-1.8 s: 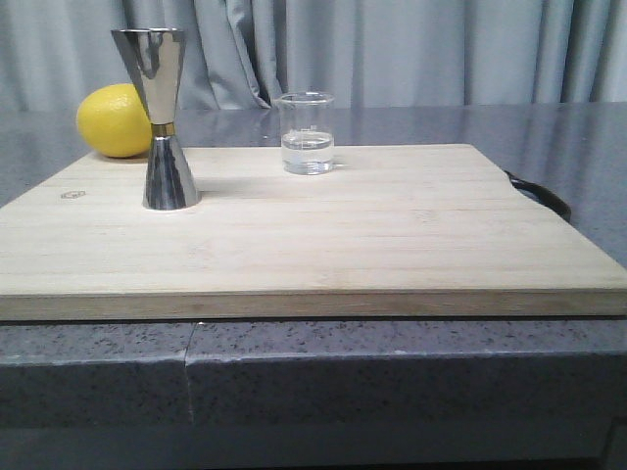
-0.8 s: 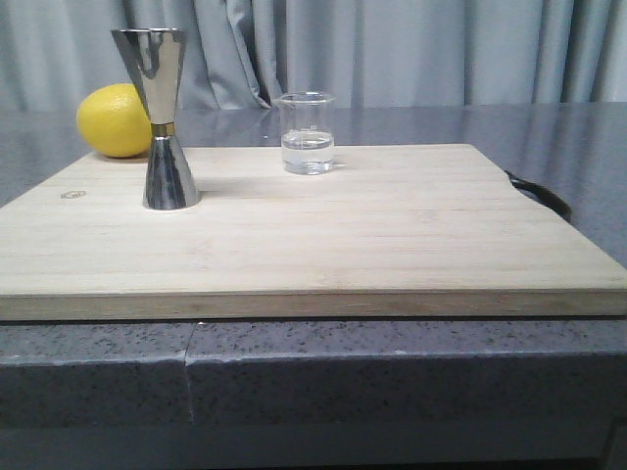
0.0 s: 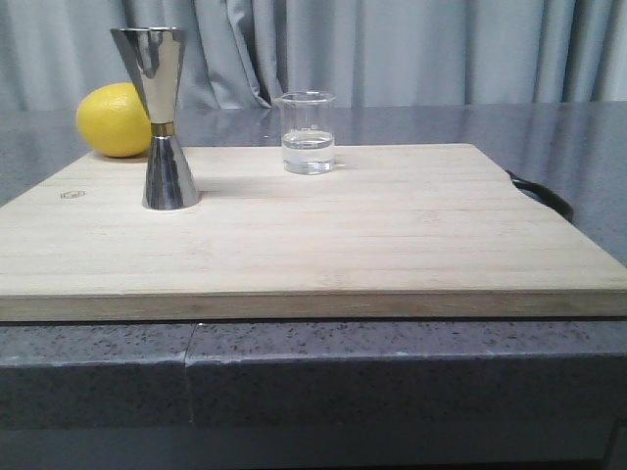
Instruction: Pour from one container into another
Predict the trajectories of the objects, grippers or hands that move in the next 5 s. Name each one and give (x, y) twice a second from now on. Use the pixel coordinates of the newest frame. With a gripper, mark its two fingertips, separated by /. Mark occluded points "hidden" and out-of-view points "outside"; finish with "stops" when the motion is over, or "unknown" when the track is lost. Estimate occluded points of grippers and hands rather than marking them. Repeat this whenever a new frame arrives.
robot's left gripper: outside outside outside outside outside outside outside outside/(7, 92) (58, 113)/(64, 109) (105, 115)/(108, 118) (173, 125)/(182, 127)

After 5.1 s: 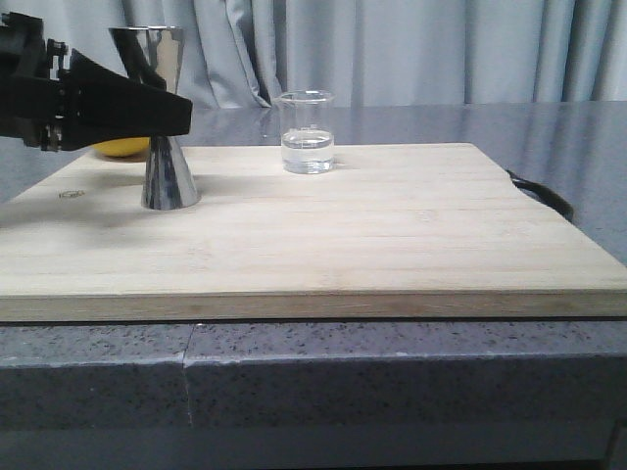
steel double-cone jigger: (161, 119) (161, 119) (161, 117) (161, 116) (174, 94) stops
robot's left gripper: (182, 118)/(192, 119) (194, 117)/(206, 117) (196, 117)/(203, 117) (199, 97)/(206, 98) (213, 70)/(221, 70) stops
robot's right gripper: outside outside outside outside outside outside outside (412, 2)/(490, 9) (338, 72)/(415, 74) (290, 124)/(361, 122) (260, 138)/(328, 131)

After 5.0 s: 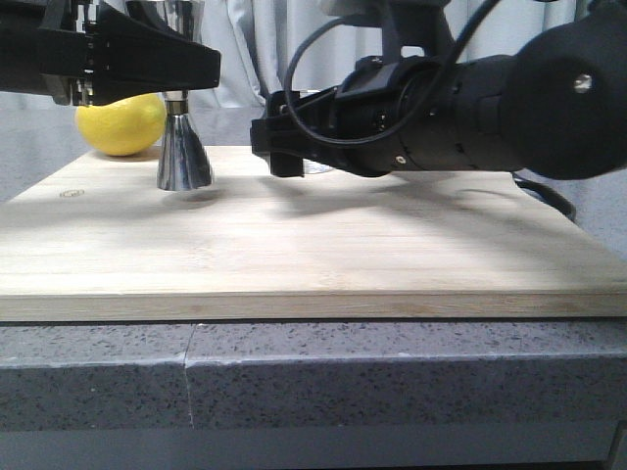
small clear glass beaker: (307, 133) (307, 133) (297, 132) (301, 56) hidden hidden hidden hidden hidden hidden hidden
robot's right gripper: (260, 138)/(328, 131) (248, 138)/(313, 132) (260, 135)/(302, 131) (263, 70)/(308, 66) outside outside outside outside outside outside outside

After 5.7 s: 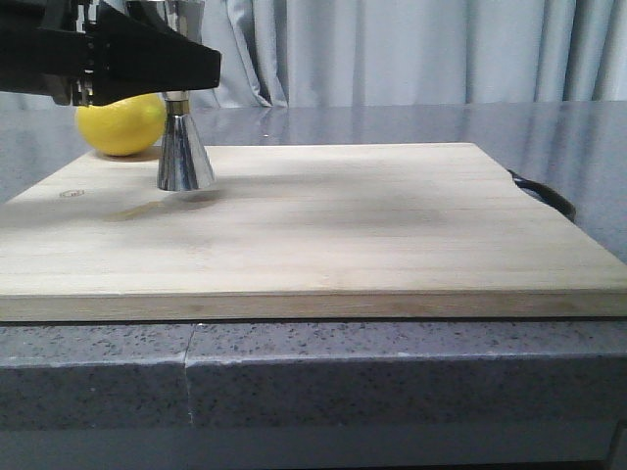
small clear glass beaker: hidden hidden hidden hidden hidden hidden hidden hidden (465, 76) (438, 114) (433, 128)
robot's right gripper: outside outside outside outside outside outside outside (463, 14)/(507, 14) (436, 79)/(473, 77) (411, 130)/(445, 122) (402, 139)/(438, 130)

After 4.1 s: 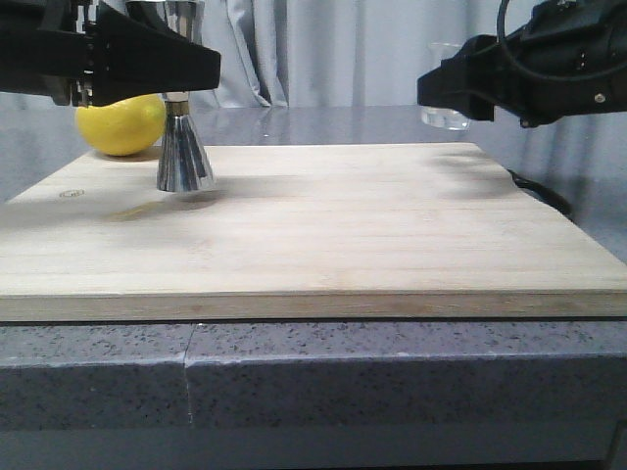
steel double-cone jigger: (175, 96) (175, 96) (175, 96) (175, 96) (175, 96) (177, 91) (178, 85) (180, 88) (186, 102) (190, 114) (190, 114)
small clear glass beaker: (449, 86) (436, 120) (433, 129) stops
robot's left gripper: (213, 71)/(220, 71) (213, 71)/(220, 71) (213, 71)/(220, 71) (213, 71)/(220, 71) (213, 71)/(220, 71) (213, 71)/(220, 71) (213, 71)/(220, 71) (220, 61)/(227, 62) (233, 94)/(240, 95) (214, 107)/(232, 115) outside/(21, 6)
robot's right gripper: (426, 92)/(462, 89) (410, 135)/(443, 127) (400, 140)/(441, 130) (410, 148)/(466, 139) (488, 101)/(564, 89) outside outside outside outside outside outside

